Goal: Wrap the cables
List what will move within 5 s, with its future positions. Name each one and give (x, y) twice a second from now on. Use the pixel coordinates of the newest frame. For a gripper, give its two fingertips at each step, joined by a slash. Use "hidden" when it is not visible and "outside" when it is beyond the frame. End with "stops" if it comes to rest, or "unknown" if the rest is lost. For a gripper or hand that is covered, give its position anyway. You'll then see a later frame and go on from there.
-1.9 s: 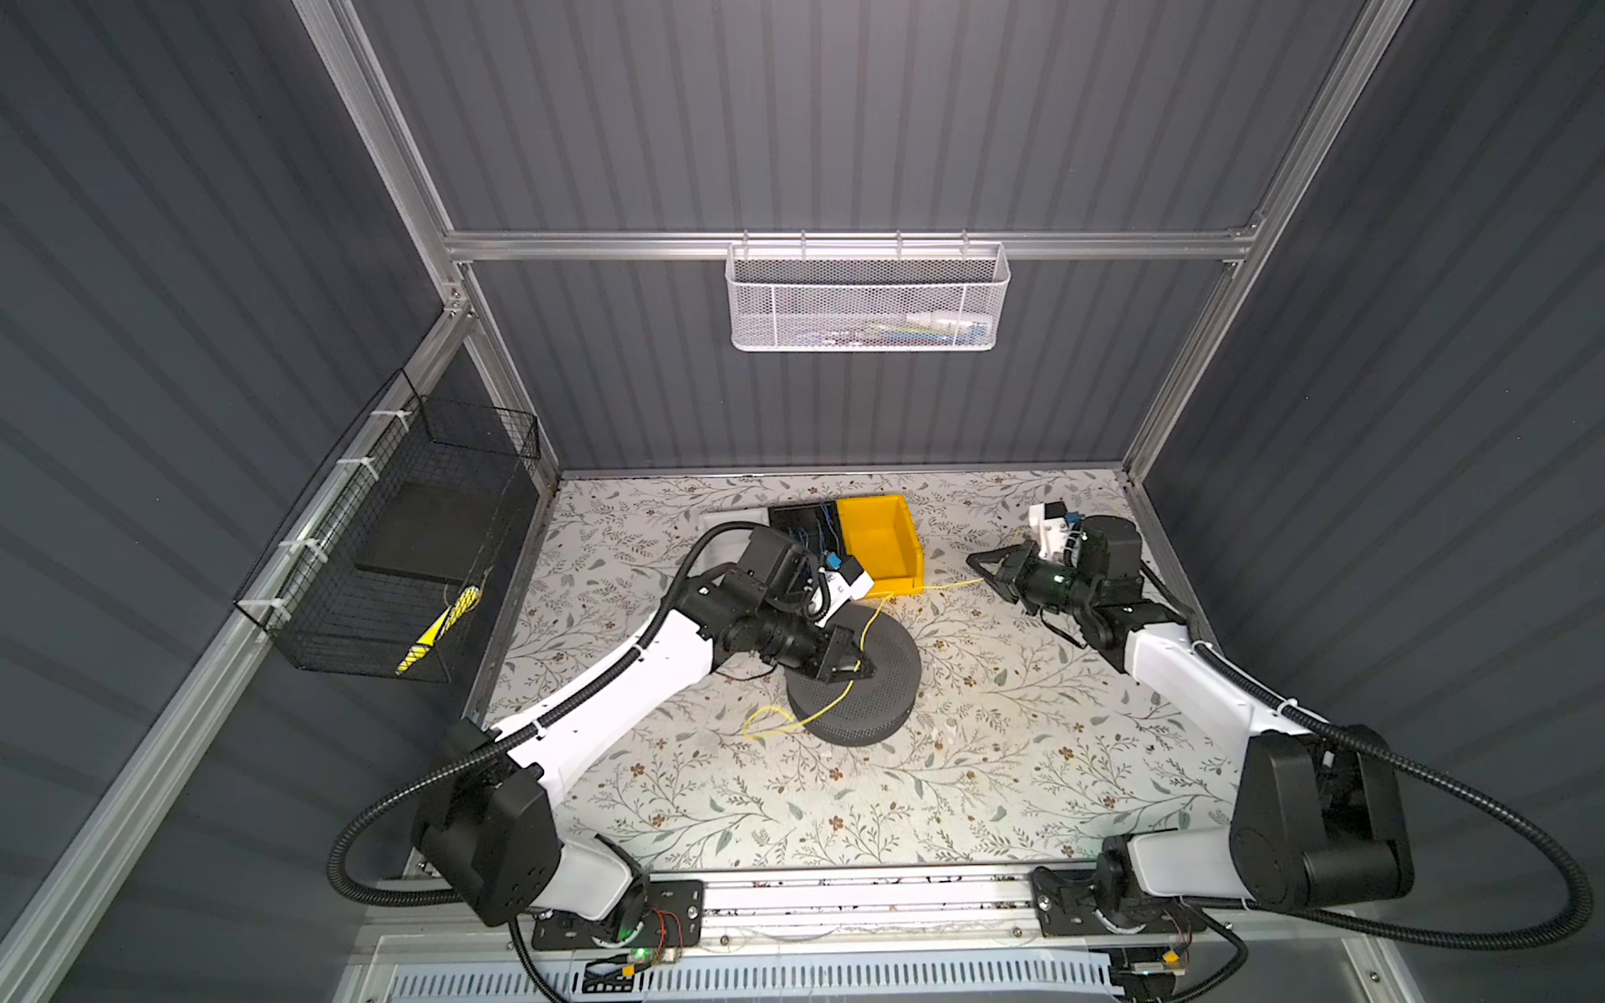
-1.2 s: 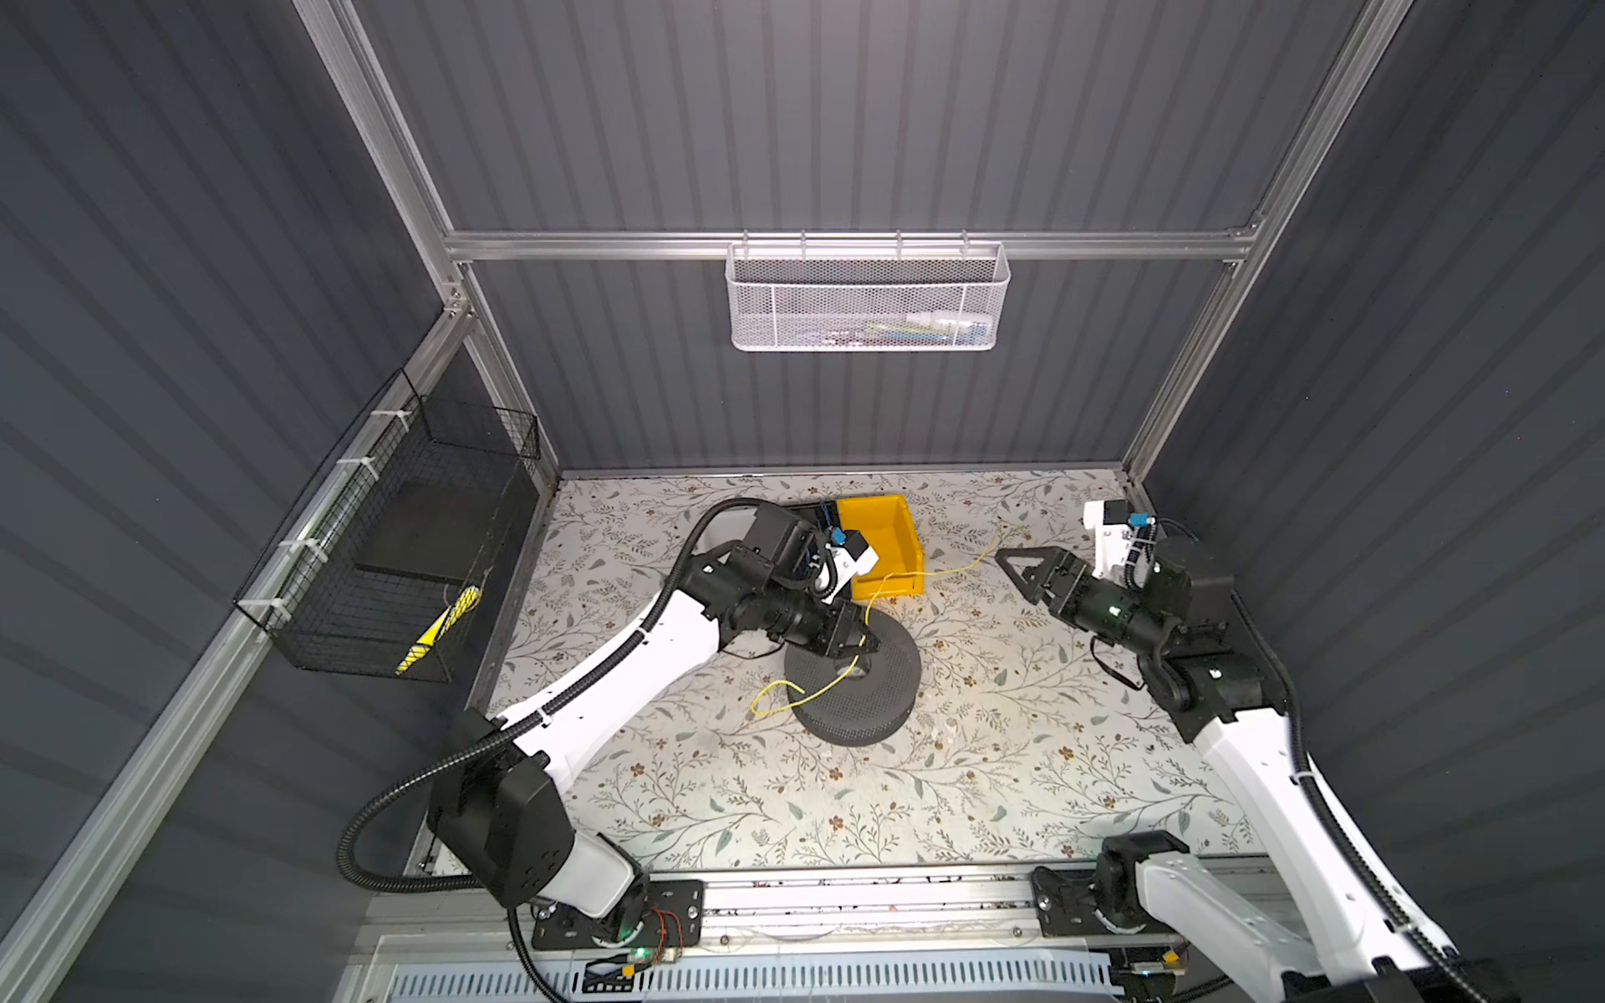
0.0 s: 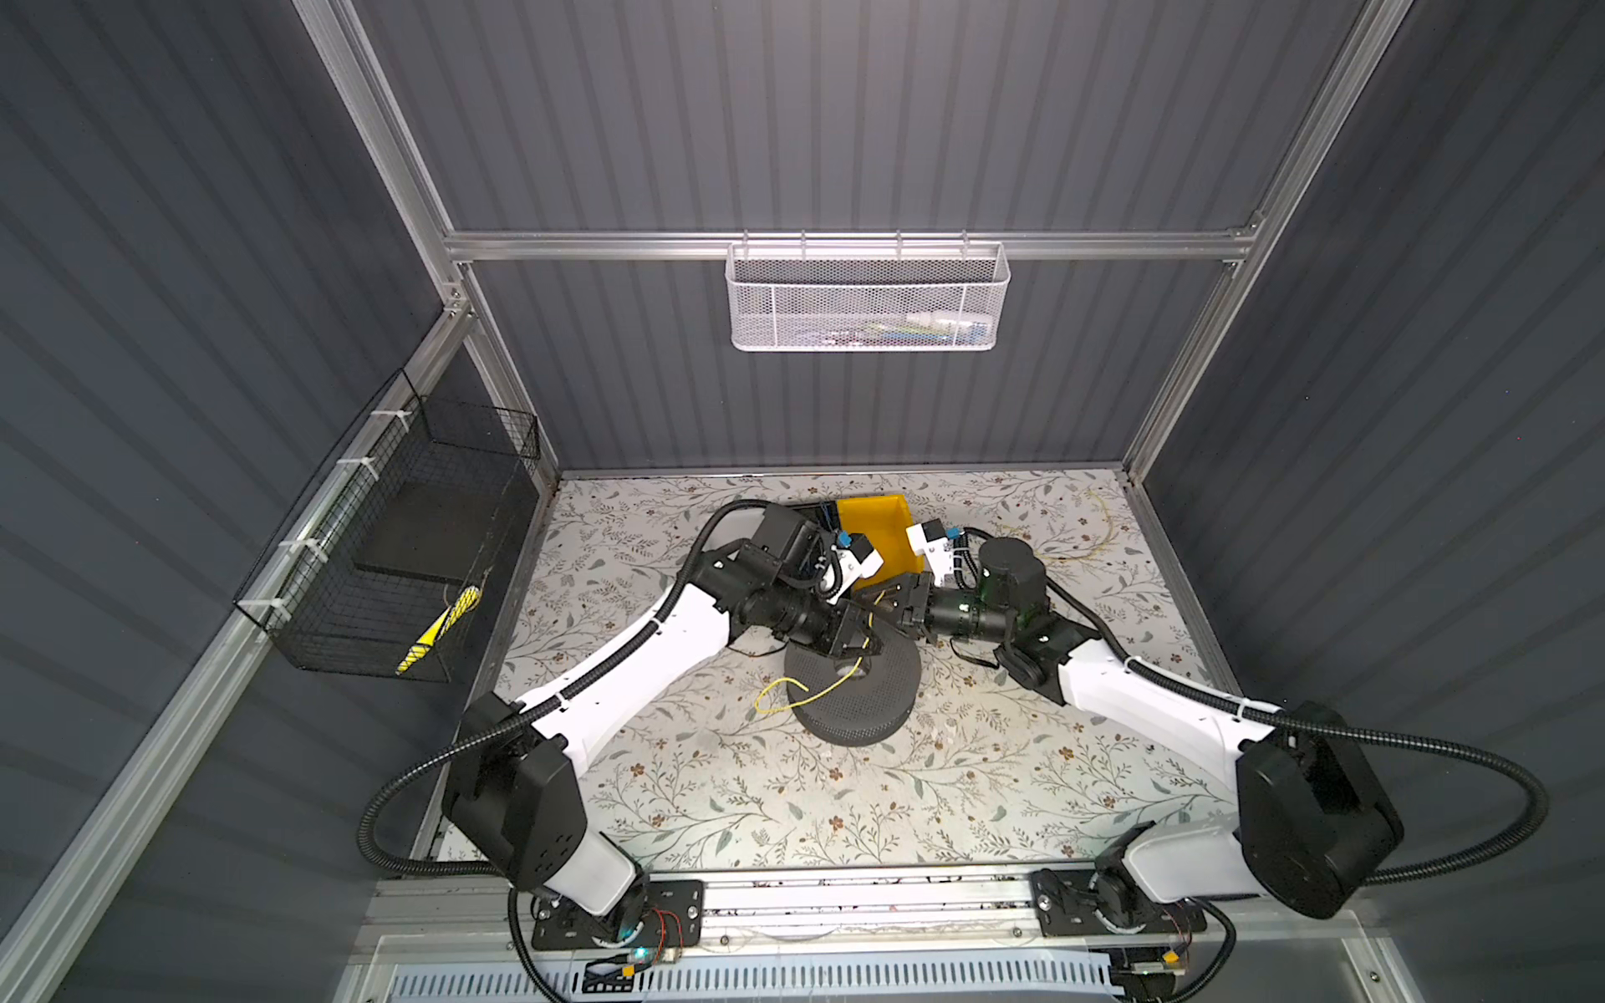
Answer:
grey cable spool: (853, 672) (853, 672) (853, 672) (853, 672) (853, 672) (863, 670) (870, 670) (870, 665) (844, 641) (818, 618) (798, 651)
thin yellow cable: (885, 592) (901, 564) (926, 616) (944, 623) (940, 616) (942, 610) (943, 609) (944, 609) (948, 609) stops
robot's left gripper: (880, 650)/(881, 650) (865, 647)/(890, 655) (771, 603)/(815, 607) (751, 694)/(784, 678) (783, 689)/(807, 675) (808, 692)/(817, 687) (814, 684)/(817, 683) (821, 683)/(831, 676) (839, 666)/(841, 664) (817, 602)/(819, 601) (812, 623)/(815, 623)
robot's right gripper: (855, 594)/(859, 598) (864, 593)/(864, 593) (907, 613)/(907, 614) (927, 619)/(927, 620) (917, 612)/(917, 612) (919, 610)/(919, 610) (920, 609)/(920, 609) (920, 608)/(920, 609) (920, 608)/(920, 608) (927, 603)/(927, 603) (939, 611)/(939, 611)

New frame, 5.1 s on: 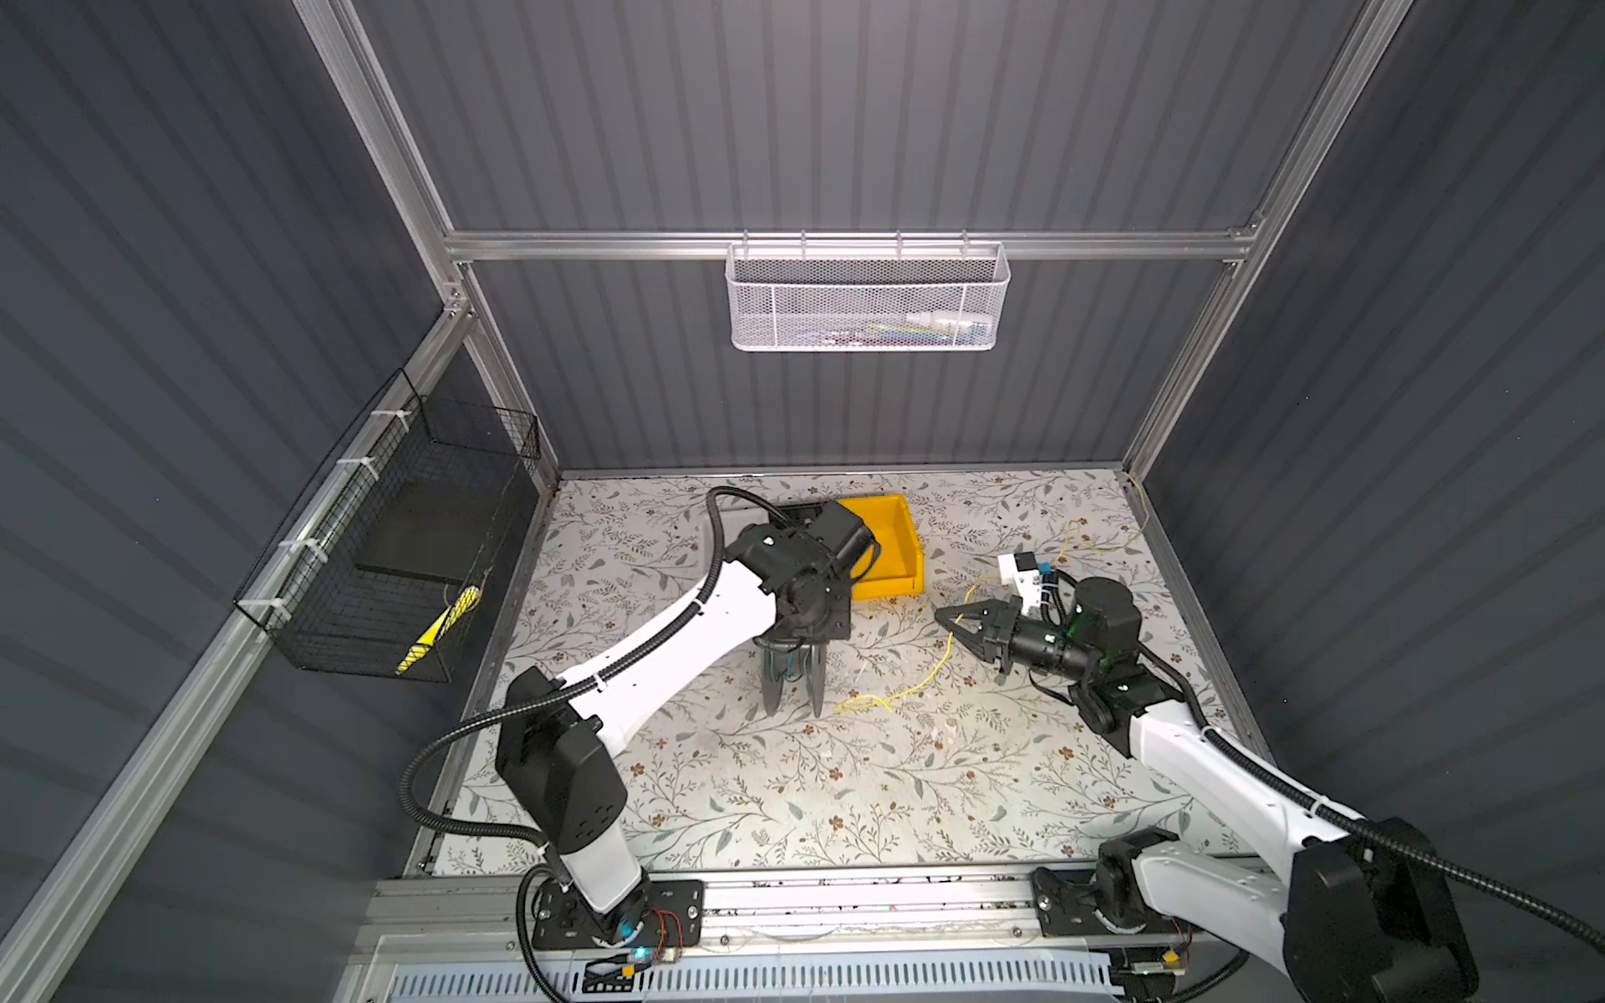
thin yellow cable: (960, 614) (953, 623) (938, 631) (921, 627) (909, 627) (900, 621) stops
robot's left gripper: (816, 629)/(818, 629) (817, 630)/(840, 630) (814, 619)/(854, 622) (792, 619)/(836, 623) (738, 656)/(787, 664) (744, 680)/(794, 696) (760, 674)/(808, 693) (760, 678)/(809, 703) (763, 686)/(809, 715) (769, 682)/(804, 708) (787, 688)/(819, 712)
robot's right gripper: (938, 613)/(938, 613) (936, 619)/(936, 619) (914, 640)/(914, 640) (885, 648)/(885, 648) (881, 640)/(881, 640) stops

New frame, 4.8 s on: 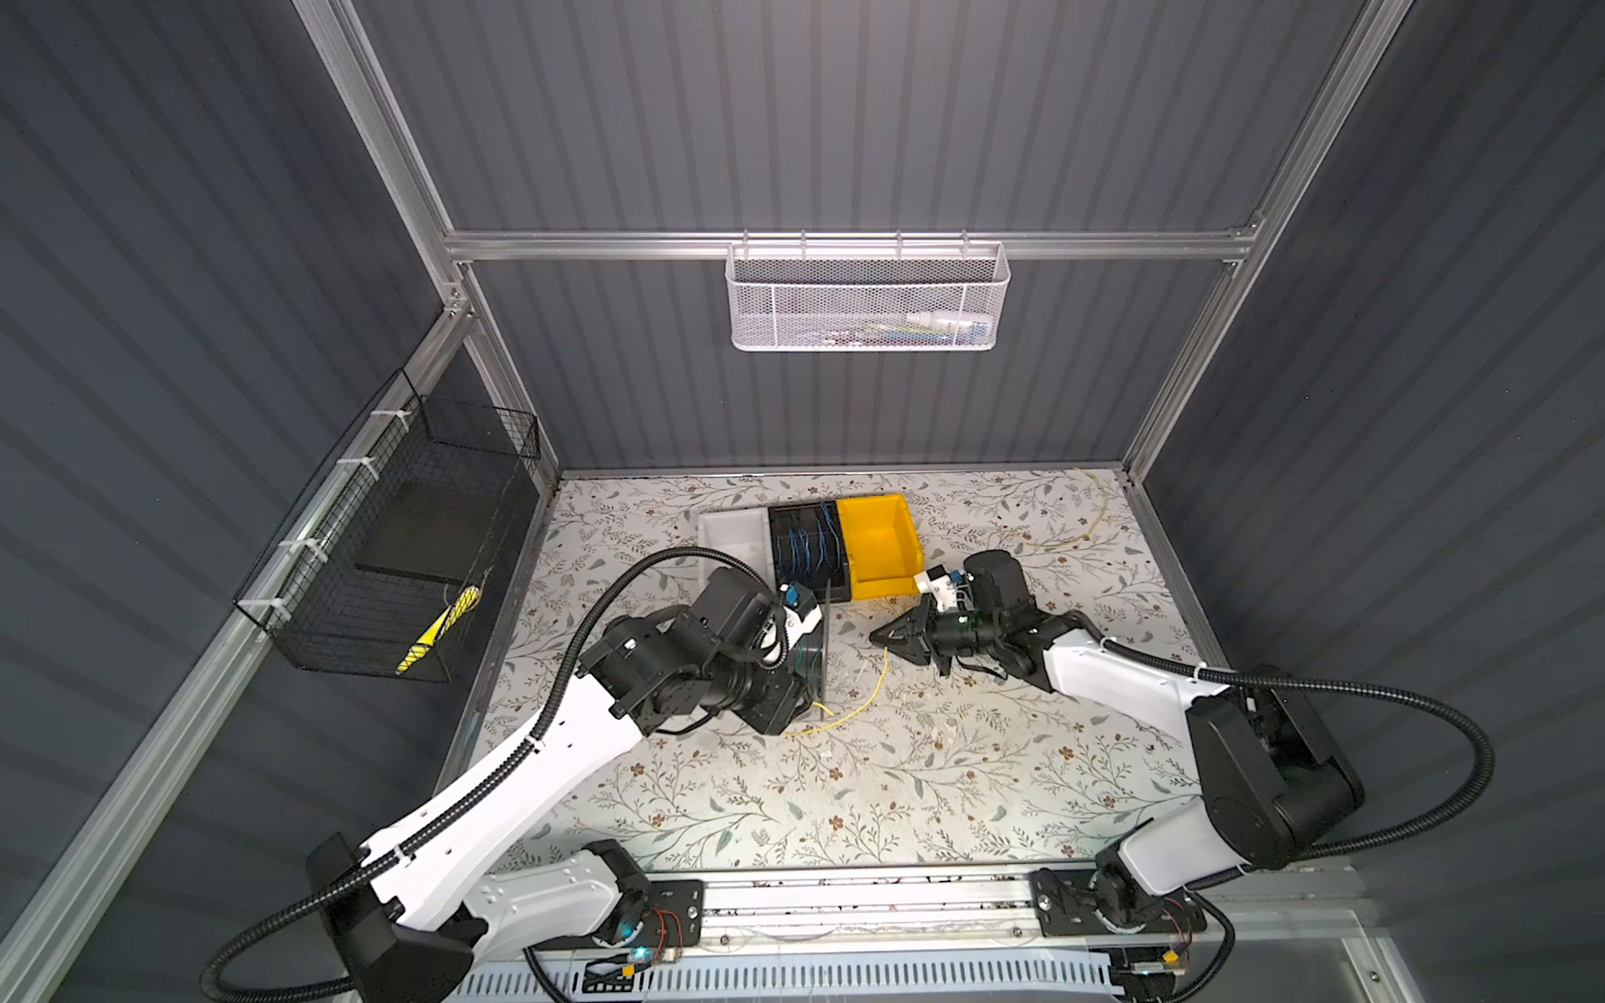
thin yellow cable: (900, 617) (900, 617) (904, 617) (913, 623) (925, 642) (933, 654) stops
robot's left gripper: (780, 684)/(810, 706) (799, 700)/(823, 720) (809, 709)/(810, 710) (788, 683)/(790, 684) (757, 627)/(759, 626) (782, 638)/(783, 638) (786, 654)/(798, 652) (759, 647)/(805, 646) (750, 632)/(806, 642) (752, 629)/(800, 638) (771, 622)/(818, 633)
robot's right gripper: (871, 633)/(871, 634) (870, 633)/(870, 633) (874, 628)/(874, 628) (882, 644)/(882, 645) (888, 663)/(888, 663) (896, 675)/(896, 675) stops

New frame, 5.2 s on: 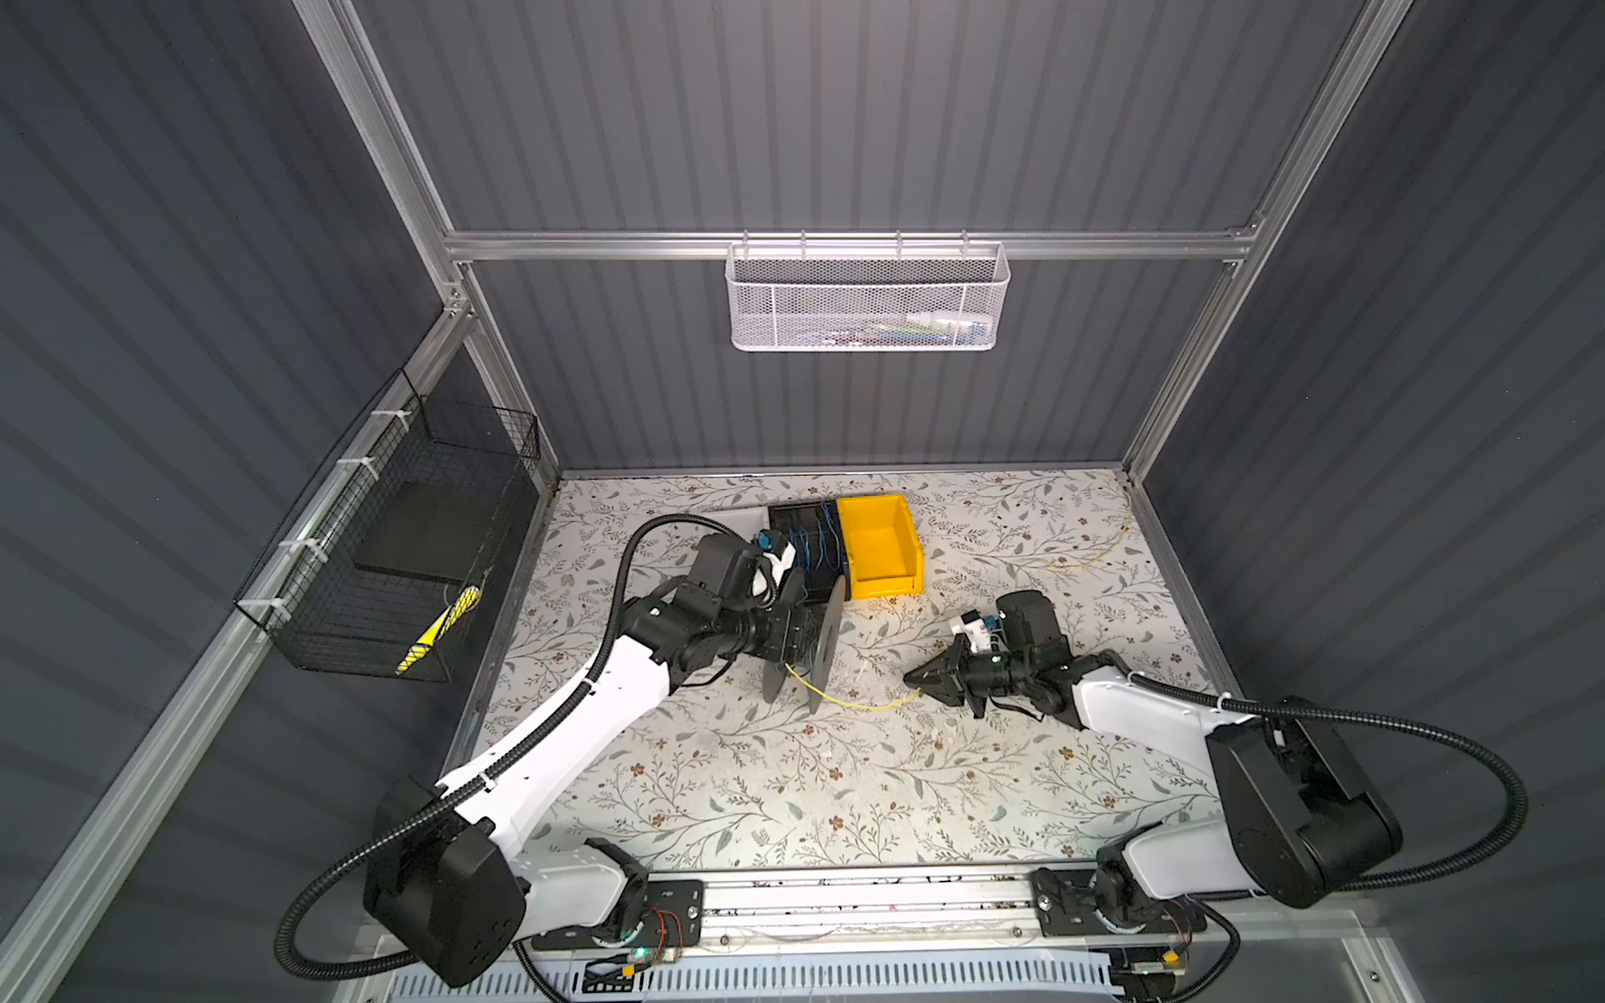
thin yellow cable: (943, 657) (946, 659) (946, 659) (946, 658) (944, 655) (943, 654) (947, 657) (955, 664) (961, 668) (971, 667) (978, 661)
robot's left gripper: (773, 620)/(816, 631) (764, 618)/(806, 627) (767, 623)/(802, 632) (765, 622)/(793, 630) (773, 629)/(788, 634) (777, 632)/(781, 633) (765, 622)/(798, 635) (765, 611)/(809, 629) stops

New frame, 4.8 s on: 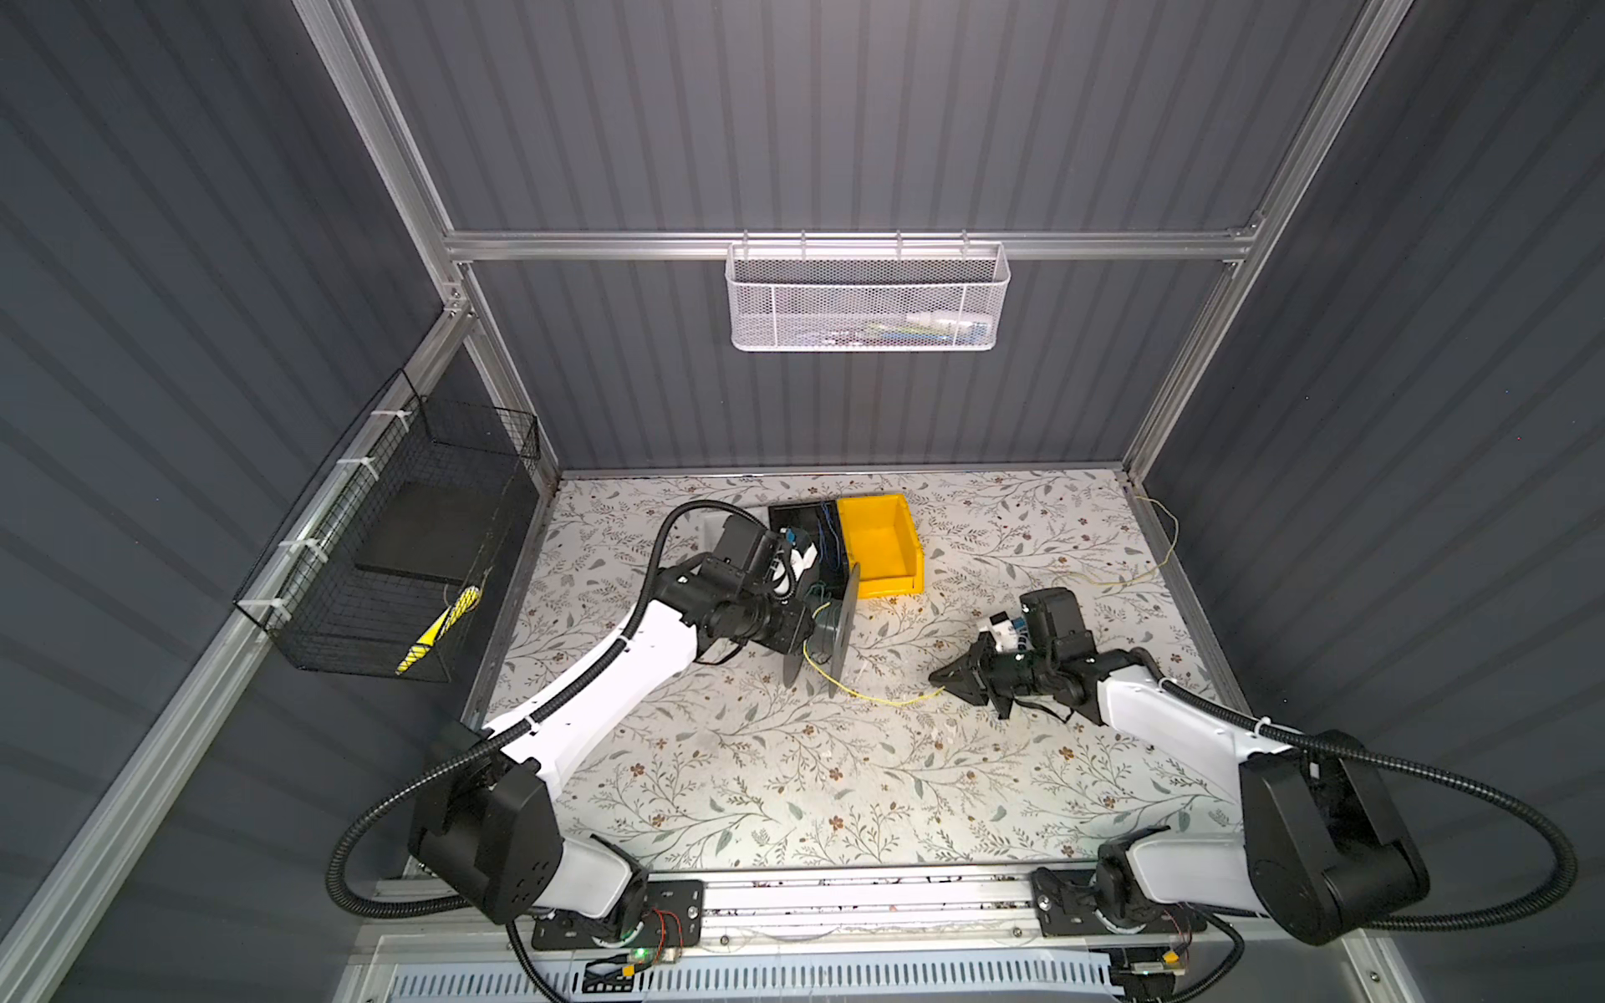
grey cable spool: (820, 627) (820, 627) (820, 627) (825, 632) (825, 622) (844, 628) (863, 634) (875, 635) (882, 631) (891, 624) (880, 637)
thin yellow cable: (978, 664) (978, 657) (973, 659) (968, 659) (966, 664) (967, 639) (968, 614) (969, 598) (966, 583) (946, 552) (929, 559)
robot's left gripper: (795, 623)/(814, 630) (788, 623)/(814, 631) (790, 627)/(801, 630) (789, 629)/(792, 630) (786, 622)/(789, 623) (798, 623)/(801, 623) (810, 642)/(812, 642) (812, 654)/(815, 655) (820, 650)/(822, 651) (839, 658)/(841, 660) (815, 663)/(817, 665)
robot's right gripper: (930, 673)/(930, 673) (924, 665)/(924, 665) (921, 668)/(921, 668) (916, 667)/(916, 667) (920, 673)/(920, 673) (926, 662)/(926, 662) (949, 608)/(949, 608) (963, 580)/(963, 580) (959, 558)/(960, 558) (939, 532)/(940, 532) (927, 546)/(935, 548)

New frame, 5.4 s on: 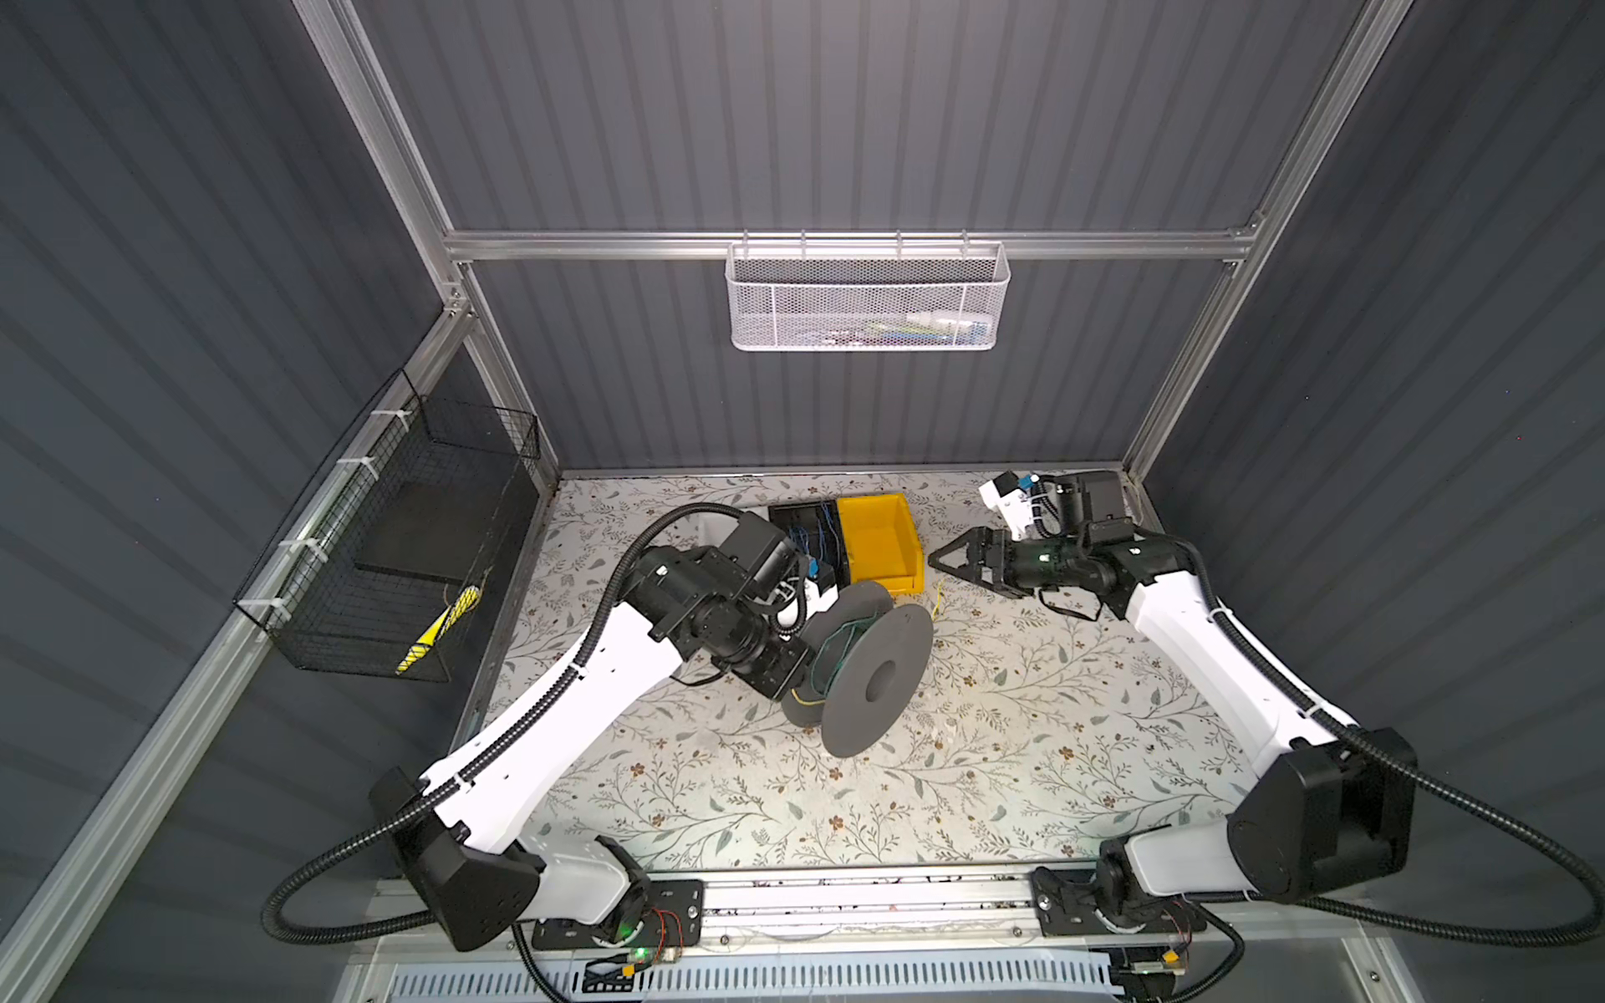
grey cable spool: (858, 670) (850, 672) (850, 672) (849, 666) (848, 659) (855, 635) (868, 597) (875, 557) (875, 536) (872, 522) (868, 517)
thin yellow cable: (923, 589) (923, 602) (923, 602) (947, 553) (970, 505) (966, 486) (959, 497) (944, 543) (950, 584) (959, 608) (963, 612)
robot's left gripper: (799, 681)/(802, 683) (793, 682)/(796, 684) (793, 682)/(796, 684) (793, 682)/(796, 684) (784, 675)/(787, 677) (802, 645)/(805, 647) (833, 616)/(836, 617) (840, 590)/(844, 589) (842, 571)/(845, 570) (845, 562)/(848, 560) (841, 555)/(843, 553)
robot's right gripper: (931, 558)/(956, 567) (992, 588)/(1016, 606) (980, 572)/(997, 593) (977, 547)/(978, 548) (990, 477)/(991, 477) (956, 448)/(956, 448) (932, 486)/(932, 486) (900, 560)/(900, 560) (901, 610)/(902, 610) (930, 623)/(930, 623) (939, 613)/(939, 613)

